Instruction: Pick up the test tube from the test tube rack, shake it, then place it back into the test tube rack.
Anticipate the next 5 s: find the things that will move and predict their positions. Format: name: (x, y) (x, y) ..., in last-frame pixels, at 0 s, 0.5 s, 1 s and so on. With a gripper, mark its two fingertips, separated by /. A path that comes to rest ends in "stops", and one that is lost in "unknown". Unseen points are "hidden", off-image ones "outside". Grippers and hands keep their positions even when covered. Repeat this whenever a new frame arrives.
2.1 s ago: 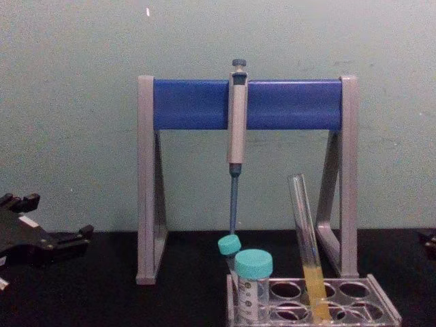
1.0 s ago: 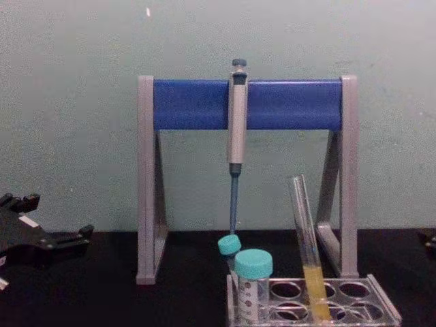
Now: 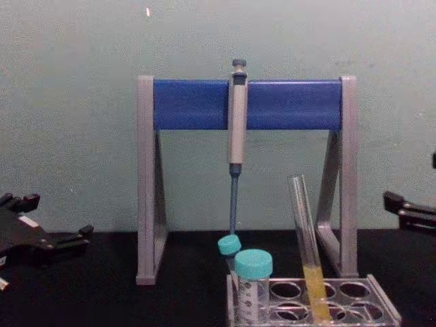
glass test tube with yellow liquid: (310, 253) (310, 253) (310, 253) (310, 253) (310, 253) (310, 253) (311, 252) (314, 251) (316, 227) (347, 146) (356, 146)
robot's right gripper: (387, 197)/(434, 156) (320, 200)/(362, 165) (287, 214)/(326, 188) (278, 230)/(317, 205) (278, 228)/(318, 203) (282, 225)/(312, 206) (294, 219)/(305, 212) (295, 218)/(304, 212) (297, 192)/(306, 186) (340, 102)/(351, 98) (349, 103)/(361, 99)

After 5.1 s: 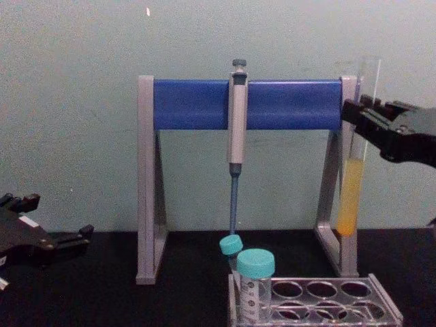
glass test tube with yellow liquid: (358, 146) (359, 165) (374, 185) (367, 163) (353, 146) (338, 160) (387, 174) (382, 167) (347, 161) (367, 174) (406, 173)
robot's right gripper: (348, 108)/(359, 104) (314, 126)/(324, 121) (358, 139)/(365, 133) (392, 118)/(403, 112) (338, 105)/(349, 101) (317, 110)/(324, 107) (386, 131)/(393, 125) (368, 133)/(378, 125) (319, 117)/(329, 111) (345, 131)/(351, 126) (389, 134)/(398, 126)

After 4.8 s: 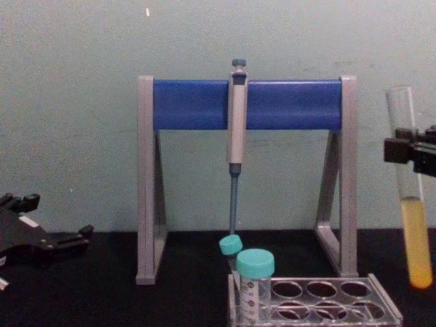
glass test tube with yellow liquid: (410, 187) (380, 159) (342, 152) (338, 166) (335, 183) (328, 197) (320, 210) (319, 227) (319, 239) (318, 245) (318, 249)
robot's right gripper: (386, 145)/(393, 137) (367, 111)/(377, 105) (318, 103)/(327, 99) (340, 121)/(347, 116) (329, 141)/(336, 136) (312, 159)/(321, 153) (306, 172)/(314, 167) (304, 188)/(313, 182) (304, 200)/(313, 194) (301, 213)/(309, 206) (301, 220)/(310, 213)

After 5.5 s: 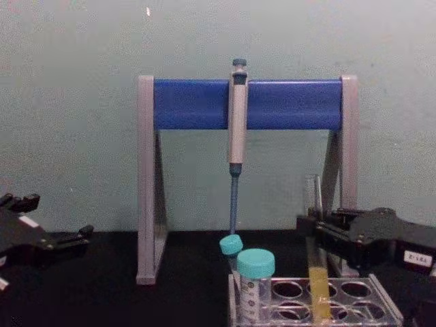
robot's right gripper: (301, 222)/(309, 215) (301, 221)/(309, 215) (292, 226)/(314, 209) (287, 232)/(321, 205) (287, 232)/(321, 204) (326, 166)/(367, 145) (382, 208)/(435, 196) (389, 256)/outside stops

